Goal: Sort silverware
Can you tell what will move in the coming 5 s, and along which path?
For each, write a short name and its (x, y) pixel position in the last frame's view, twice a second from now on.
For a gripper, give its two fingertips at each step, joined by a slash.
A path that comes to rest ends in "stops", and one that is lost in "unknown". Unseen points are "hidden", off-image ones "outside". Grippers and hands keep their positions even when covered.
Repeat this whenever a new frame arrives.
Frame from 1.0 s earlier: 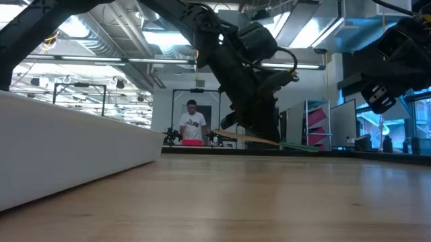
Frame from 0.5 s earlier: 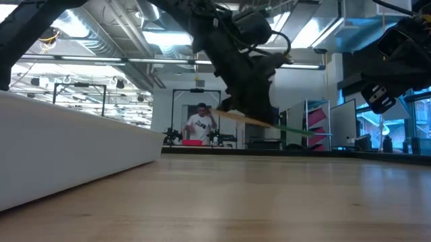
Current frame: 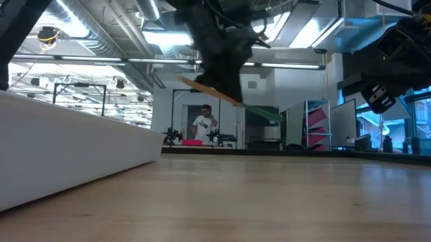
green knife with wooden handle: (230, 100) (200, 91) (189, 83) (162, 53) (109, 16) (27, 36) hidden hidden hidden hidden hidden
robot's left gripper: (241, 103)/(243, 102) (205, 95)/(206, 94) (200, 92)/(201, 91) (178, 64)/(179, 63) (117, 23)/(119, 22) (10, 22)/(14, 21) outside outside outside (4, 78)/(7, 77) outside

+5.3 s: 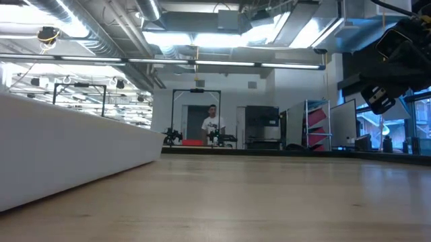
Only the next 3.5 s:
robot's left gripper: outside outside (131, 6)/(131, 6) (110, 28)/(110, 28) (107, 62)/(107, 62) stops
robot's right gripper: (360, 79)/(360, 79) (360, 79)/(360, 79) (361, 79)/(360, 79) (361, 79)/(360, 79) (361, 79)/(360, 79) (360, 76)/(360, 77) (353, 56)/(353, 56) (353, 56)/(353, 56)

